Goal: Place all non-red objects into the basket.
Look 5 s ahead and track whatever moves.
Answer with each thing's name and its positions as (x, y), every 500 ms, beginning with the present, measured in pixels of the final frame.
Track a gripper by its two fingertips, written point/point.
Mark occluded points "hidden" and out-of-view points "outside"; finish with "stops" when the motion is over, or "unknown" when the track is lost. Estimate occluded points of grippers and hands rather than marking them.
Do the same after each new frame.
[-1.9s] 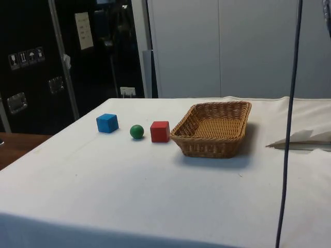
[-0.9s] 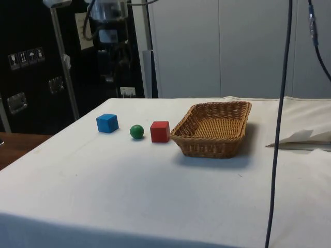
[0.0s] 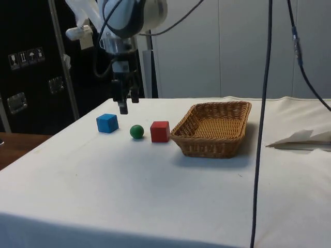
green ball: (137, 132) (137, 132) (137, 132) (137, 132) (137, 132) (137, 132) (137, 131) (136, 128) (137, 112) (141, 100) (152, 91)
gripper: (124, 113)/(136, 101) (127, 122)/(138, 111) (129, 133)/(140, 120) (130, 135)/(140, 123) (131, 138)/(141, 125) (132, 139)/(141, 127) (133, 138)/(140, 128) (133, 134)/(139, 126) (133, 118)/(139, 111) (138, 106)/(144, 99) (149, 98)/(155, 91)

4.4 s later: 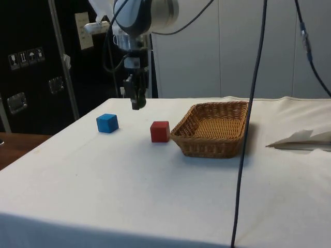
green ball: (139, 102) (149, 91) (163, 90) (176, 89) (190, 89) (203, 94) (215, 103) (220, 114) (222, 119) (225, 121) (232, 121)
gripper: (136, 108)/(142, 101) (146, 98)/(153, 91) (160, 97)/(166, 89) (174, 95)/(179, 88) (187, 95)/(192, 88) (200, 101)/(205, 93) (213, 109)/(217, 101) (218, 114)/(222, 105) (215, 113)/(221, 103) (212, 109)/(219, 99) (203, 105)/(211, 95)

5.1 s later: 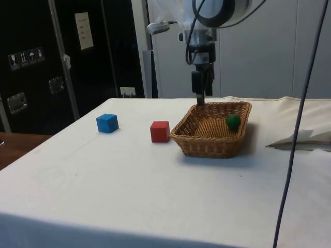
blue cube: (108, 123) (108, 123) (108, 123) (108, 123) (108, 123) (108, 123) (108, 123) (108, 123) (108, 123) (108, 120) (108, 114)
gripper: (201, 104)/(209, 95) (188, 101)/(197, 91) (171, 100)/(182, 90) (152, 100)/(163, 89) (135, 103)/(148, 93) (122, 108)/(136, 98) (110, 114)/(124, 103) (104, 118)/(119, 107) (101, 121)/(115, 110) (100, 120)/(113, 109) (102, 116)/(114, 106)

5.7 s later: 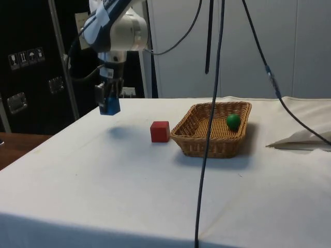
blue cube: (109, 106) (114, 90) (122, 80) (132, 75) (143, 71) (155, 70) (165, 70) (176, 72) (187, 75) (200, 85) (212, 97)
gripper: (103, 110)/(114, 101) (108, 95)/(119, 86) (115, 84)/(127, 76) (125, 79)/(136, 70) (138, 75)/(148, 67) (149, 74)/(159, 66) (160, 74)/(169, 66) (172, 76)/(179, 67) (184, 81)/(190, 71) (198, 91)/(202, 80) (209, 103)/(213, 91)

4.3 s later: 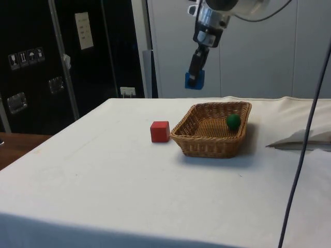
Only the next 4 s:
blue cube: (194, 80) (209, 94) (215, 102) (215, 108) (215, 115) (216, 121) stops
gripper: (191, 85)/(197, 75) (207, 100)/(211, 88) (213, 108)/(216, 96) (211, 112)/(214, 99) (209, 115)/(213, 101) (208, 119)/(212, 104) (191, 110)/(196, 97) (173, 101)/(179, 90) (159, 94)/(166, 85)

